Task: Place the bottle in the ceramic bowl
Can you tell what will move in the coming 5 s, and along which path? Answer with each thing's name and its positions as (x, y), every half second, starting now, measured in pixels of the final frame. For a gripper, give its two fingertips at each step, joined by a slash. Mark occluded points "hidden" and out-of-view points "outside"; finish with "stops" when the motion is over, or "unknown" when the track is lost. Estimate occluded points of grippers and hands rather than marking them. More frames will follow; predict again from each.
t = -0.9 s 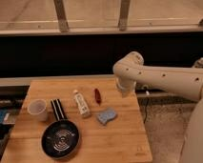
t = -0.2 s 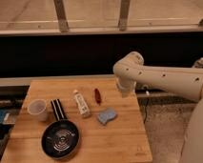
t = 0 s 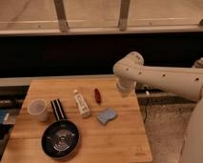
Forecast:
robot's right gripper: (120, 96)/(126, 94) (120, 96)/(126, 94) (121, 96)/(125, 94) (118, 98)/(128, 93) (113, 99)/(133, 91) (104, 95)/(122, 87) (86, 100)/(103, 90) (75, 112)/(91, 100) (71, 115)/(85, 101) (76, 110)/(89, 96) (80, 112)/(90, 101)

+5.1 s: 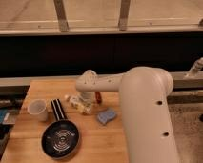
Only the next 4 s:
small white-labeled plastic bottle: (79, 104) (83, 104) (86, 101) (87, 99) (78, 107) (62, 125) (48, 144) (46, 144) (54, 138)
robot's right gripper: (81, 112)/(89, 102) (86, 108)/(88, 106) (92, 102)/(92, 101) (92, 102)/(92, 101) (84, 108)/(85, 107) (69, 126)/(69, 125) (55, 151)/(57, 141) (52, 158)/(57, 134) (54, 150)/(60, 124)

